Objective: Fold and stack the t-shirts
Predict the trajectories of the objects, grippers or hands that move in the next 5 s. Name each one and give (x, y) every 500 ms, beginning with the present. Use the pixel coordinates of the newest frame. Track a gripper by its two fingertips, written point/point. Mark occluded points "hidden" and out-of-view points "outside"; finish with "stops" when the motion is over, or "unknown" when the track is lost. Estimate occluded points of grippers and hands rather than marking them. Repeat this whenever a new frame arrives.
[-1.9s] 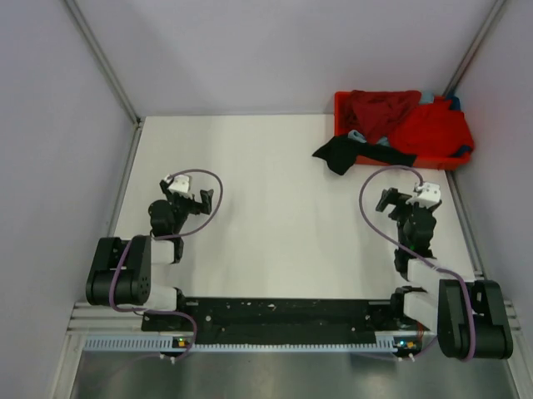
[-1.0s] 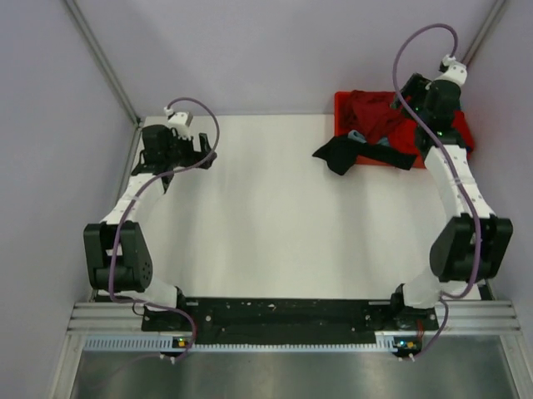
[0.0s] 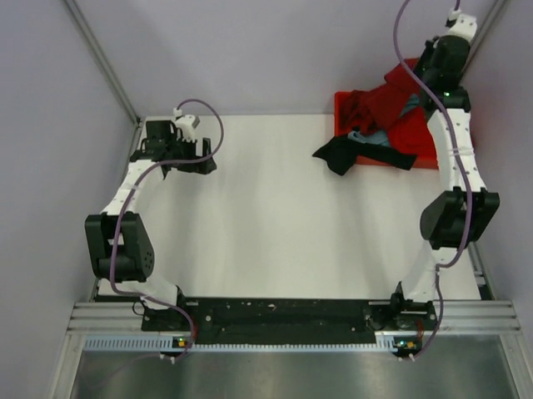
dark red t-shirt: (386, 100) (408, 108) (268, 178) (261, 183) (257, 186) (257, 185) (257, 174) (261, 163) (265, 161) (267, 158) (282, 205)
robot's left gripper: (194, 163)/(216, 166) (181, 156)/(205, 161) (151, 153)/(178, 156) (159, 158)/(184, 164) (158, 174)/(184, 178) (154, 178)/(179, 182) (171, 178)/(192, 188) (212, 187)/(223, 206) (210, 201)/(214, 209) (177, 166)/(177, 166) (116, 145)/(116, 145)
robot's right gripper: (423, 60)/(424, 61) outside (292, 37)/(292, 36) (289, 140)/(307, 139) (233, 239)/(247, 218) (244, 250)/(246, 246) (252, 205)/(252, 205) (309, 154)/(310, 154) (318, 150)/(318, 150) (335, 111)/(336, 111) (436, 116)/(437, 115)

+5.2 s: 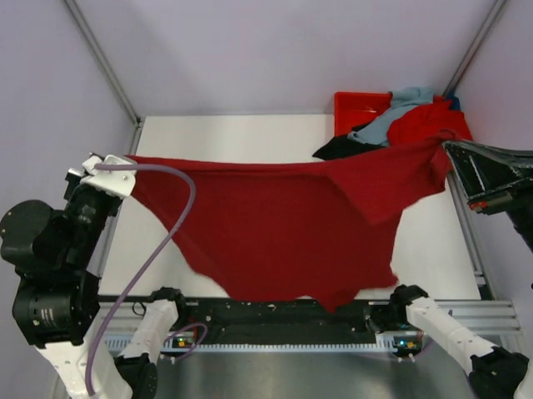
dark red t-shirt: (287, 220) (266, 228) (254, 219) (250, 208) (242, 185) (249, 204) (235, 206) (231, 213) stops
robot's left gripper: (111, 155)/(111, 155) (136, 142)/(136, 142) (163, 150)/(163, 150) (149, 148)/(149, 148) (82, 127)/(82, 127) (50, 140)/(50, 140) (113, 135)/(113, 135) (141, 151)/(141, 151) (139, 161)/(139, 161) (135, 179)/(135, 179) (139, 186)/(139, 186)
robot's right gripper: (447, 132)/(447, 132) (356, 106)/(356, 106) (324, 140)/(325, 140) (320, 140)/(321, 140) (352, 124)/(352, 123) (390, 133)/(390, 132) (302, 105)/(303, 105) (293, 136)/(294, 136) (292, 148)/(292, 148) (284, 161)/(285, 161) (294, 157)/(296, 158)

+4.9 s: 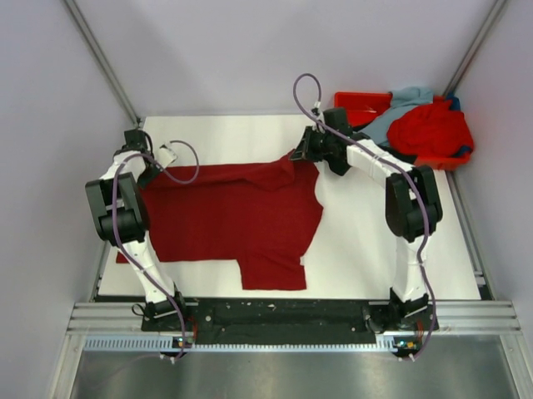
robot's left gripper: (138, 185)/(138, 185) (145, 187)/(145, 187) (145, 188)/(145, 188) (145, 188)/(145, 188) (145, 187)/(145, 187) (144, 186)/(144, 186) (143, 183)/(143, 183) (138, 177)/(149, 189) (231, 156)/(236, 168) (269, 184)/(272, 195) (268, 191)/(268, 192)
robot's right gripper: (291, 159)/(292, 159) (305, 165)/(318, 165) (299, 161)/(309, 159) (303, 168)/(305, 168) (304, 170)/(307, 169) (304, 170)/(304, 170) (299, 167)/(300, 166) (300, 170)/(303, 170) (309, 160)/(316, 159) (307, 166)/(312, 165) (305, 167)/(311, 167)

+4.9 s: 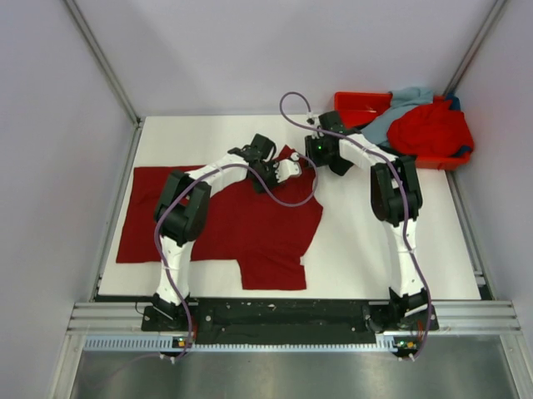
robot's left gripper: (268, 190)/(268, 192) (267, 191)/(267, 191) (267, 190)/(267, 190) (267, 190)/(267, 190) (264, 187)/(264, 187) (255, 177)/(255, 177) (249, 209)/(249, 209) (247, 208)/(247, 208) (241, 205)/(239, 221) (158, 176)/(170, 190) (140, 184)/(149, 193)
robot's right gripper: (304, 168)/(310, 167) (298, 163)/(305, 162) (297, 169)/(305, 168) (302, 170)/(304, 170) (306, 172)/(307, 172) (305, 177)/(306, 177) (301, 229)/(302, 229) (300, 225)/(301, 225) (300, 234)/(309, 233) (302, 183)/(312, 183) (310, 179)/(311, 179)

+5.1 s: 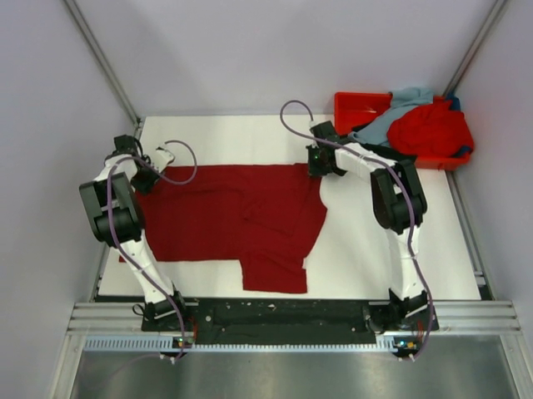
dark red t-shirt: (228, 219) (230, 216) (230, 215) (230, 214) (230, 214) (230, 214) (230, 214) (230, 214) (231, 210) (227, 198) (225, 193)
robot's left gripper: (142, 186)/(148, 192) (135, 188)/(142, 195) (136, 189)/(144, 199) (137, 196)/(137, 196) (131, 190)/(137, 197) (128, 203)/(138, 217) (127, 245)/(136, 265) (127, 251)/(133, 267) (125, 240)/(125, 240) (127, 214)/(127, 214) (132, 208)/(132, 208)
robot's right gripper: (310, 176)/(311, 176) (307, 166)/(309, 165) (298, 167)/(310, 164) (290, 208)/(291, 207) (294, 209)/(298, 208) (279, 237)/(286, 214) (300, 290)/(293, 269) (298, 286)/(296, 282) (297, 261)/(297, 260) (290, 181)/(290, 180) (289, 158)/(290, 157)

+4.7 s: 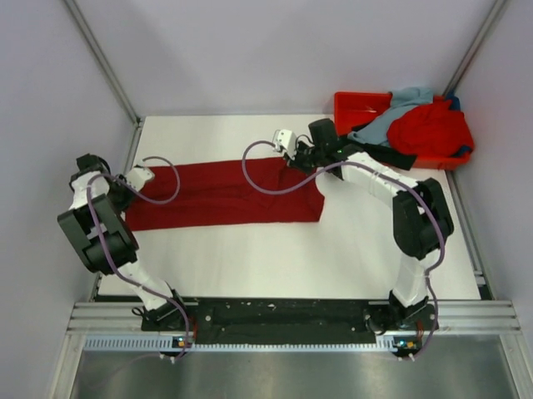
dark red t-shirt: (225, 194) (224, 192) (224, 191) (224, 191) (224, 191) (224, 191) (224, 190) (224, 190) (224, 190) (227, 193) (235, 198)
robot's left gripper: (128, 209)/(128, 209) (130, 209)/(130, 209) (132, 183)/(144, 193) (257, 171)/(261, 185) (269, 185)/(270, 190) (264, 176)/(264, 176) (248, 158)/(248, 158) (243, 157)/(244, 159) (231, 154)/(242, 166) (169, 196)/(181, 205) (156, 209)/(168, 218)
robot's right gripper: (289, 166)/(289, 165) (291, 159)/(291, 159) (291, 164)/(292, 163) (293, 164)/(293, 163) (289, 170)/(289, 169) (291, 168)/(292, 168) (292, 167)/(292, 167) (293, 164)/(305, 163) (305, 202)/(317, 201) (312, 221)/(312, 221) (321, 232)/(327, 233)

